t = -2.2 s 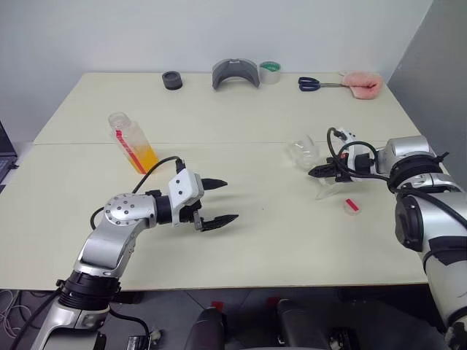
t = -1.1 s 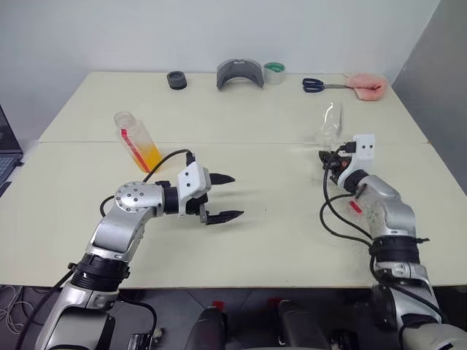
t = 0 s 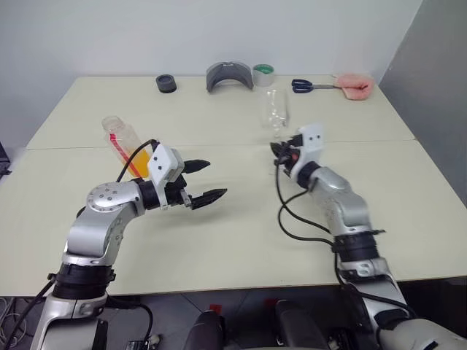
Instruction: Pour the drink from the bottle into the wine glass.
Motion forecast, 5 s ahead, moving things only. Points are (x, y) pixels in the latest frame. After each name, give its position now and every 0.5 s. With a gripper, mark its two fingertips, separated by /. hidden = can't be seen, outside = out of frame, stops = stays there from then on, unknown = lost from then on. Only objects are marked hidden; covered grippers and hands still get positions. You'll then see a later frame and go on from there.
clear wine glass: (277, 122) (247, 133) (271, 155) (259, 155) (243, 155) (227, 155) (227, 155) (227, 155) (230, 155) stops
clear bottle with red stripe: (128, 147) (134, 145) (137, 145) (136, 145) (135, 145) (134, 144) (136, 145) (136, 145) (140, 144) stops
left gripper: (211, 163)/(228, 190) (202, 162)/(221, 187) (206, 162)/(224, 187) (196, 161)/(216, 185) (182, 160)/(206, 183) (169, 159)/(195, 180) (173, 160)/(199, 181) (143, 188)/(174, 197) (122, 172)/(155, 178) (123, 159)/(156, 163) (125, 148)/(157, 151)
right gripper: (270, 143)/(276, 142) (244, 150)/(250, 149) (259, 168)/(265, 168) (247, 169)/(257, 168) (232, 171)/(246, 167) (217, 172)/(236, 166) (230, 182)/(250, 169) (250, 209)/(268, 188) (248, 218)/(264, 188) (245, 220)/(260, 187) (240, 216)/(255, 183)

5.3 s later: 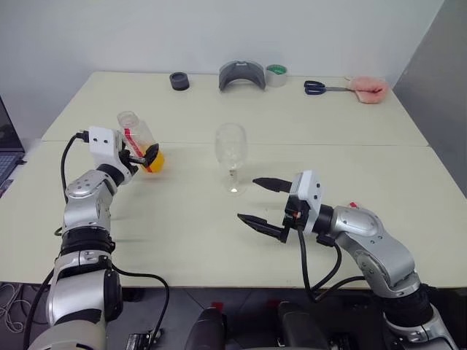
clear bottle with red stripe: (142, 143) (143, 142) (165, 123) (194, 102) (203, 95) (203, 92) (199, 85) (197, 80) (196, 77) (197, 78) (197, 93)
left gripper: (125, 142)/(158, 144) (129, 141)/(156, 141) (151, 123)/(176, 124) (190, 107)/(199, 89) (201, 104)/(209, 82) (200, 102)/(210, 80) (196, 94)/(205, 71) (194, 89)/(202, 66) (193, 86)/(201, 64) (193, 87)/(201, 65) (193, 103)/(199, 81)
right gripper: (237, 214)/(252, 181) (233, 209)/(249, 174) (242, 192)/(261, 159) (254, 180)/(275, 148) (266, 176)/(286, 145) (266, 177)/(286, 146) (265, 177)/(285, 147) (262, 179)/(282, 149) (261, 181)/(280, 152) (259, 183)/(279, 153) (258, 184)/(277, 153)

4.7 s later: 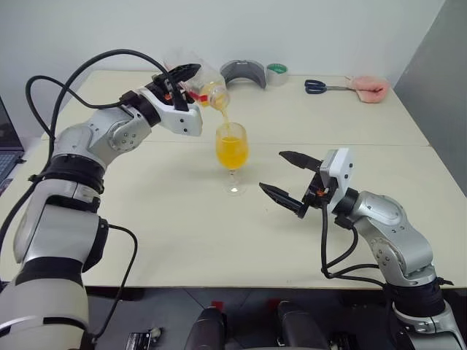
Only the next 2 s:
clear bottle with red stripe: (197, 79) (179, 103) (147, 131) (139, 151) (138, 152)
left gripper: (193, 87)/(201, 65) (171, 109)/(185, 96) (133, 131)/(159, 130) (125, 152)/(153, 153) (127, 161)/(158, 167)
right gripper: (259, 183)/(279, 153) (250, 192)/(267, 159) (233, 202)/(247, 166) (225, 201)/(240, 166) (239, 206)/(254, 176)

